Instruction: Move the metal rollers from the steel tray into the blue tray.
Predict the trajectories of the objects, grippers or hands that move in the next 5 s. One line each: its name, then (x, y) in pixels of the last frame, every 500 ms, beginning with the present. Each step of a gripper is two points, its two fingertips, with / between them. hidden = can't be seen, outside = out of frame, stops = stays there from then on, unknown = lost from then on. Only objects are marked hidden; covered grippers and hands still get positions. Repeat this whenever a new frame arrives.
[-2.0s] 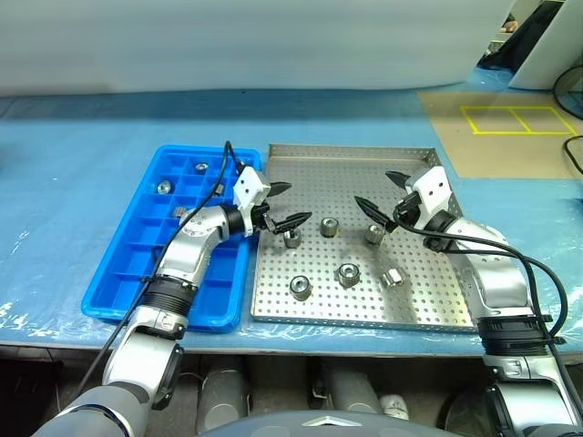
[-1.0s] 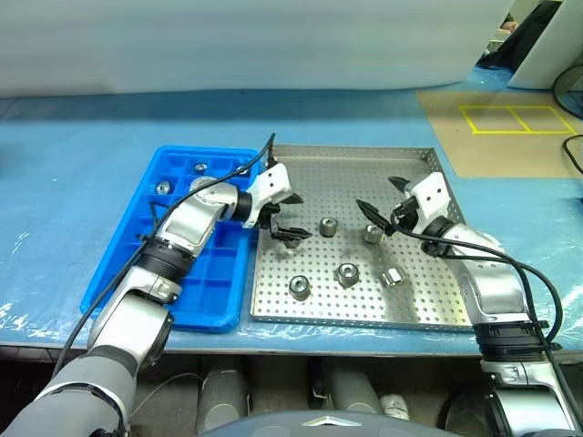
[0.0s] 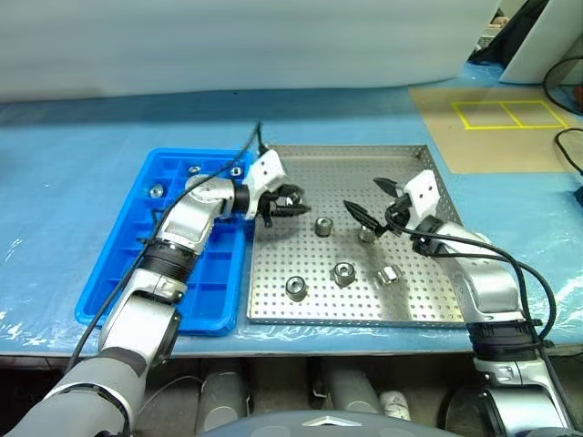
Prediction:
metal roller: (293, 198) (214, 208) (165, 214) (159, 198) (180, 214) (150, 228) (136, 238) (129, 243) hidden (213, 204) (218, 202)
metal roller: (323, 227) (340, 229) (352, 232) (354, 232) (356, 233) (332, 227) (318, 225) (307, 209) (233, 190) (168, 231) (155, 236)
metal roller: (368, 233) (383, 240) (392, 245) hidden hidden (376, 234) (363, 229) (358, 228) hidden (435, 261) (440, 264)
metal roller: (389, 274) (399, 284) (406, 291) hidden (411, 294) (394, 278) (382, 272) (378, 269) hidden hidden hidden
metal roller: (343, 274) (358, 279) (368, 282) (371, 283) (372, 283) (350, 274) (340, 272) (335, 270) (363, 280) hidden hidden
metal roller: (295, 288) (307, 289) (317, 290) (319, 290) (320, 290) (302, 287) (292, 288) (288, 288) (312, 289) (338, 294) (346, 296)
left gripper: (303, 190)/(311, 208) (210, 196)/(230, 205) (155, 204)/(180, 206) (150, 188)/(172, 190) (153, 193)/(190, 196) (287, 171)/(314, 190) (308, 207)/(328, 227) (303, 204)/(313, 217) (224, 190)/(246, 196) (158, 233)/(185, 234) (144, 238)/(171, 238)
right gripper: (373, 179)/(343, 201) (325, 166)/(302, 191) (300, 164)/(281, 190) (296, 168)/(277, 195) (303, 164)/(284, 190) (376, 170)/(346, 191) (409, 178)/(373, 197) (405, 174)/(370, 191) (305, 156)/(286, 184) (249, 172)/(240, 206) (240, 177)/(232, 211)

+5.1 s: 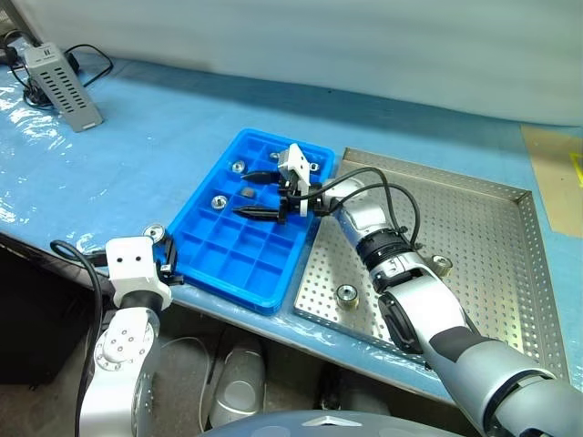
metal roller: (219, 202) (216, 202) (203, 207) (148, 230) (145, 235) (132, 243) (118, 256) (142, 238) hidden (188, 212) (186, 214)
metal roller: (155, 235) hidden hidden (125, 287) (122, 293) (112, 304) (100, 320) (122, 297) hidden hidden hidden
metal roller: (441, 265) hidden hidden (371, 231) (371, 231) (359, 227) (334, 220) (280, 198) (216, 209) (193, 242) (194, 247)
metal roller: hidden hidden hidden (388, 273) (389, 274) (379, 268) (370, 264) (388, 270) (416, 290) stops
metal roller: hidden hidden (385, 290) (345, 271) (346, 273) (337, 270) (328, 268) (344, 270) (377, 279) stops
metal roller: (346, 296) (344, 295) (335, 292) (297, 285) (298, 287) (290, 287) (283, 289) (298, 286) (326, 286) stops
left gripper: (144, 237)/(170, 237) (180, 211)/(210, 218) (228, 190)/(258, 206) (310, 191)/(326, 216) (353, 196)/(370, 220) (362, 210)/(377, 233) (336, 214)/(350, 227) (279, 190)/(299, 199) (208, 201)/(233, 206) (180, 234)/(207, 236) (192, 219)/(226, 225)
right gripper: (240, 177)/(232, 210) (259, 168)/(247, 200) (299, 164)/(280, 191) (402, 172)/(370, 190) (426, 186)/(389, 201) (460, 204)/(420, 218) (449, 205)/(410, 220) (369, 180)/(342, 201) (314, 174)/(296, 199) (308, 180)/(292, 206) (327, 181)/(308, 206)

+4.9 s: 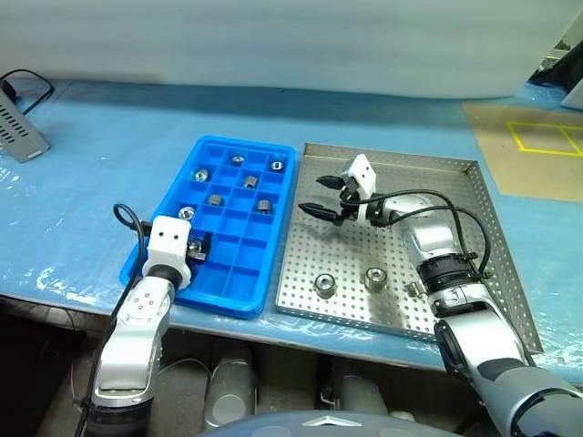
metal roller: (186, 214) hidden (149, 233) (152, 231) hidden hidden hidden (151, 231) hidden hidden (216, 202)
metal roller: (194, 247) hidden hidden hidden hidden hidden hidden hidden (182, 254) (202, 244) (221, 234)
metal roller: (415, 289) (409, 280) (392, 272) (396, 272) (396, 276) (398, 281) (399, 280) (374, 229) (336, 175) (298, 196) (260, 218)
metal roller: (375, 279) (364, 275) (348, 269) (352, 271) (354, 273) (359, 274) (357, 273) (351, 271) (361, 277) (378, 286) (395, 295)
metal roller: (324, 285) (315, 285) (302, 284) (304, 285) (306, 285) (310, 286) (309, 286) (304, 284) (313, 286) (329, 290) (345, 293)
left gripper: (173, 229)/(210, 233) (268, 177)/(291, 193) (293, 182)/(312, 205) (290, 182)/(307, 204) (282, 181)/(301, 203) (273, 181)/(293, 201) (273, 179)/(293, 199) (265, 175)/(285, 196) (234, 175)/(257, 195) (199, 190)/(228, 207) (163, 204)/(200, 218)
right gripper: (316, 179)/(298, 205) (372, 188)/(347, 210) (376, 221)/(354, 247) (406, 249)/(387, 276) (404, 252)/(389, 277) (400, 250)/(388, 274) (405, 268)/(397, 293) (375, 223)/(365, 238) (336, 167)/(326, 185) (299, 181)/(290, 204) (261, 196)/(254, 222)

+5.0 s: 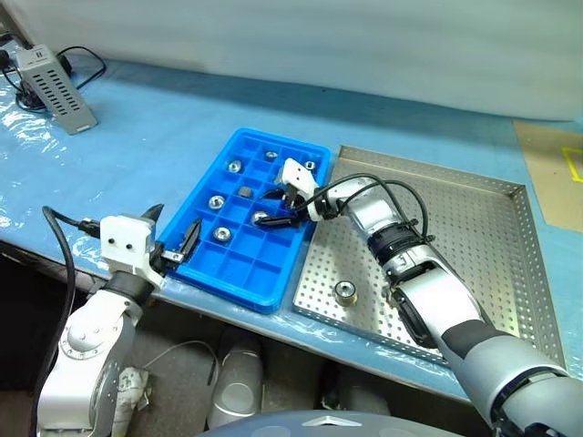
metal roller: (216, 202) hidden (157, 226) (158, 226) (159, 226) hidden hidden hidden (226, 198) (207, 204) (165, 221)
metal roller: (221, 234) hidden hidden hidden hidden (182, 250) (192, 245) (208, 239) (223, 232) (219, 234) hidden
metal roller: (260, 218) (252, 221) hidden hidden hidden (223, 224) (229, 222) hidden hidden (261, 216) hidden
metal roller: (395, 295) (381, 285) (350, 272) (348, 274) (339, 266) (305, 233) (277, 227) (261, 243) (245, 259) (224, 271) (191, 287)
metal roller: (345, 293) (330, 289) (304, 284) (304, 285) (305, 285) (310, 285) (321, 287) (333, 290) (346, 293) (337, 291) (307, 285)
left gripper: (163, 204)/(200, 218) (243, 180)/(272, 198) (287, 170)/(309, 192) (281, 173)/(303, 194) (266, 173)/(290, 193) (230, 163)/(257, 181) (201, 168)/(230, 185) (192, 177)/(224, 193) (183, 186)/(217, 202) (223, 185)/(251, 201) (259, 177)/(281, 196)
right gripper: (261, 196)/(254, 222) (337, 205)/(327, 232) (368, 249)/(355, 274) (351, 257)/(341, 279) (337, 251)/(331, 261) (302, 216)/(298, 226) (271, 211)/(268, 222) (256, 223)/(254, 238) (240, 235)/(240, 254) (263, 226)/(262, 247) (312, 249)/(306, 270)

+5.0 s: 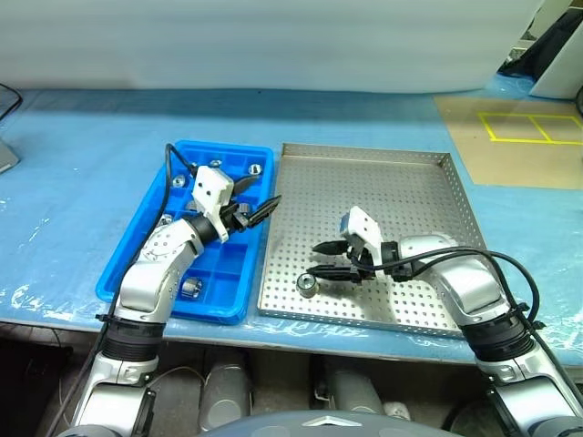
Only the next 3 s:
metal roller: (165, 221) (166, 221) (167, 220) (178, 215) (197, 207) (198, 207) (164, 222)
metal roller: hidden hidden hidden hidden (169, 255) (170, 255) (138, 275)
metal roller: (191, 287) (192, 287) (193, 287) (202, 282) (216, 273) (218, 272) (193, 288)
metal roller: (307, 285) (308, 285) (309, 286) (289, 269) (257, 248) (261, 249) (235, 260)
left gripper: (259, 177)/(281, 196) (255, 179)/(277, 198) (251, 182)/(274, 201) (213, 182)/(242, 198) (154, 186)/(191, 198) (183, 177)/(218, 191) (250, 171)/(276, 187)
right gripper: (312, 249)/(306, 270) (305, 261)/(302, 281) (299, 273)/(298, 291) (276, 260)/(275, 277) (243, 239)/(244, 255) (255, 220)/(252, 247) (343, 192)/(320, 212)

